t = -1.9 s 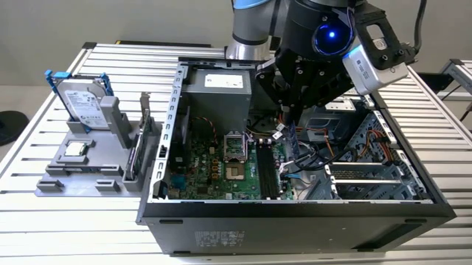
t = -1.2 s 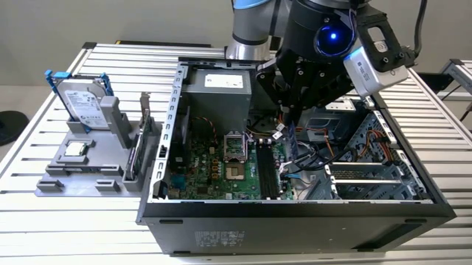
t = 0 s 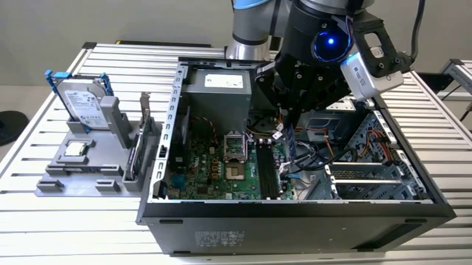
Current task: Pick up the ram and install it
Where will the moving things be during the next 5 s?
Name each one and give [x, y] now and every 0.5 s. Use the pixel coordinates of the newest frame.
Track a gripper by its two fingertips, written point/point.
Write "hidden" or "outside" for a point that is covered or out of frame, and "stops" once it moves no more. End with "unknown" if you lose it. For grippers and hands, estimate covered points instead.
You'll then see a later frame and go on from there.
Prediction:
blue RAM stick: [291, 138] [290, 139] [289, 142] [288, 145] [287, 148] [285, 151] [285, 153] [285, 154] stops
gripper: [289, 125]/[289, 125] [288, 126]/[288, 126] [287, 129]/[287, 129] [286, 132]/[286, 132] [285, 135]/[285, 135] [284, 138]/[284, 138] [283, 140]/[283, 140] [283, 141]/[283, 141] stops

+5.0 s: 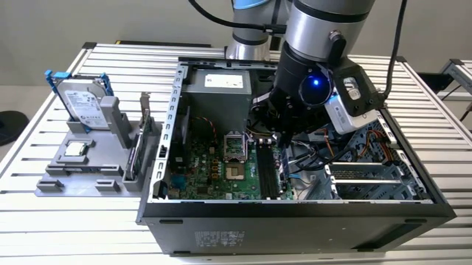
blue RAM stick: [283, 157] [284, 157] [284, 158] [284, 158] [284, 160] [283, 162] [283, 163] [283, 164] stops
gripper: [283, 144]/[283, 144] [283, 144]/[283, 144] [283, 145]/[283, 145] [283, 145]/[283, 145] [282, 147]/[282, 147] [282, 149]/[282, 149] [282, 150]/[282, 150] [282, 152]/[282, 152] stops

